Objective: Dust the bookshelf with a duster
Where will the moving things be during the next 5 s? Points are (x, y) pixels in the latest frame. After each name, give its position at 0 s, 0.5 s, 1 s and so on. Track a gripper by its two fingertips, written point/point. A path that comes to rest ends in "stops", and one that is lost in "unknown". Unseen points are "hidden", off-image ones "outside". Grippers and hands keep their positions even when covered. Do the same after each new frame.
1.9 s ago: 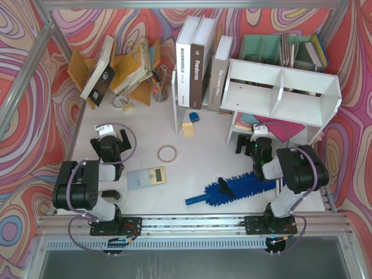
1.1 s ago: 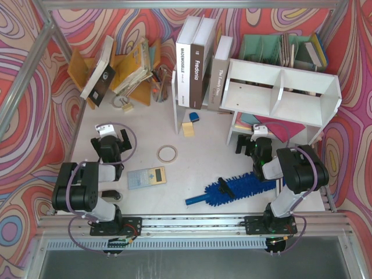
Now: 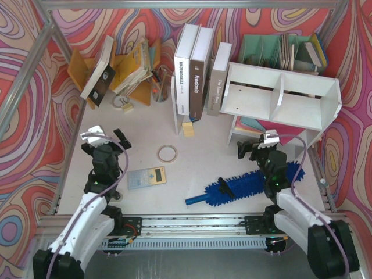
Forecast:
black clip: (226, 188) (226, 188) (226, 188) (226, 188) (226, 188) (226, 188) (224, 187) (219, 180) (217, 178) stops
robot's left gripper: (101, 141)/(121, 133) (98, 155)/(112, 139) (113, 160)/(130, 147) (118, 168)/(135, 156) (119, 170)/(135, 157) stops
robot's right gripper: (239, 141)/(258, 138) (241, 141)/(257, 145) (221, 162)/(238, 161) (214, 181)/(228, 178) (217, 183)/(228, 181) (218, 183)/(226, 182) (218, 181)/(223, 180) (216, 173)/(220, 172) (209, 176)/(222, 173) (208, 179)/(221, 176) (210, 179)/(219, 177)

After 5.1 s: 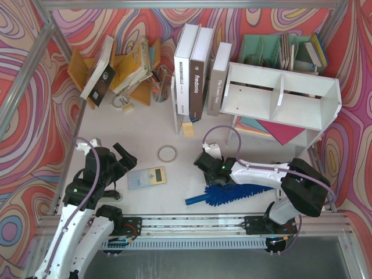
black clip: (214, 179) (201, 165) (196, 162) (193, 162) stops
robot's right gripper: (210, 179)/(218, 176) (199, 165)/(207, 163) (187, 162)/(195, 159) (187, 164)/(201, 160) (199, 172)/(215, 171) (235, 173)/(249, 177) (258, 171)/(270, 181) (269, 167)/(279, 180) (273, 159)/(285, 174) (273, 161)/(283, 173) (272, 164)/(282, 176)

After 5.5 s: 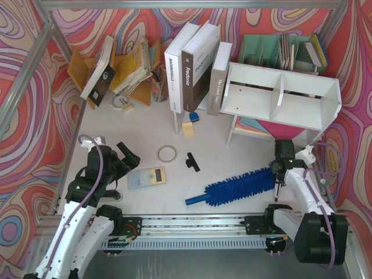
white and black utility knife: (278, 182) (279, 184) (280, 184) (280, 185) (283, 190) (285, 193) stops
robot's left gripper: (122, 169)/(138, 159) (122, 169)/(138, 159) (122, 169)/(138, 159) (122, 170)/(139, 159) (123, 170)/(139, 159) (128, 170)/(145, 160) (151, 166)/(172, 168) (174, 170)/(194, 179) (179, 171)/(199, 181) stops
robot's right gripper: (276, 168)/(282, 177) (284, 171)/(286, 174) (285, 171)/(288, 177) (274, 160)/(281, 170) (278, 167)/(284, 180) (283, 165)/(290, 180) (266, 154)/(280, 170) (257, 158)/(271, 173) (258, 167)/(271, 181) (260, 171)/(268, 181) (264, 172)/(265, 173)

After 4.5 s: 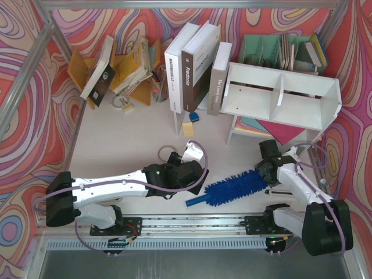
blue duster: (245, 184) (245, 182) (245, 179) (245, 178) (245, 177) (243, 175) (240, 172) (240, 173) (242, 176) (244, 176) (246, 173)
robot's left gripper: (179, 171)/(198, 182) (180, 172)/(198, 183) (187, 178)/(204, 191) (198, 187)/(210, 200) (203, 194)/(209, 200) (206, 195)/(209, 199) (208, 187)/(211, 191) (213, 190)/(216, 194) (215, 190)/(218, 194) (209, 189)/(217, 199) (206, 190)/(213, 200)
robot's right gripper: (260, 172)/(268, 181) (264, 172)/(265, 173) (265, 171)/(265, 171) (266, 167)/(266, 167) (266, 165)/(267, 166) (266, 164)/(267, 167) (255, 162)/(265, 179) (245, 158)/(252, 174) (250, 163)/(252, 169) (252, 166)/(252, 166) (254, 164)/(254, 164)

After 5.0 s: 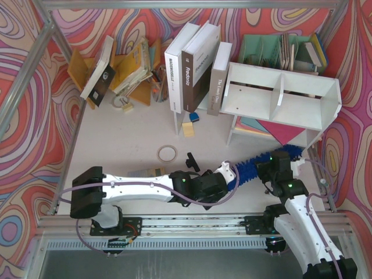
blue duster: (246, 173) (248, 171) (248, 169) (245, 165) (242, 161) (224, 126) (213, 114) (209, 112) (209, 116) stops
robot's left gripper: (206, 190)/(213, 200) (209, 193)/(213, 198) (208, 193)/(212, 198) (200, 194)/(204, 199) (193, 194)/(197, 199) (184, 177)/(189, 181) (175, 170)/(181, 174) (175, 171)/(180, 175) (169, 168)/(175, 171) (178, 172)/(184, 175) (180, 163)/(186, 167)
robot's right gripper: (254, 164)/(254, 164) (254, 163)/(254, 163) (254, 158)/(255, 163) (260, 148)/(267, 165) (278, 121)/(292, 136) (286, 110)/(304, 126) (282, 112)/(300, 127) (275, 117)/(293, 131) (275, 117)/(292, 132) (274, 119)/(291, 133) (273, 120)/(290, 134)

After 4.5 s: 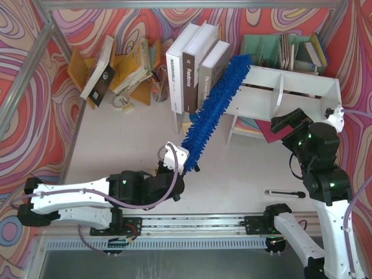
blue duster: (209, 120) (209, 119) (210, 117) (208, 104) (204, 89) (203, 80) (184, 74) (174, 75) (158, 76) (158, 90) (160, 105)
robot's left gripper: (178, 172)/(184, 175) (180, 163)/(186, 167) (179, 169)/(185, 172) (185, 155)/(192, 158) (185, 151)/(191, 153) (186, 146)/(192, 148) (172, 137)/(179, 139) (166, 144)/(172, 146) (155, 141)/(162, 142) (146, 143)/(152, 144) (151, 160)/(158, 161)

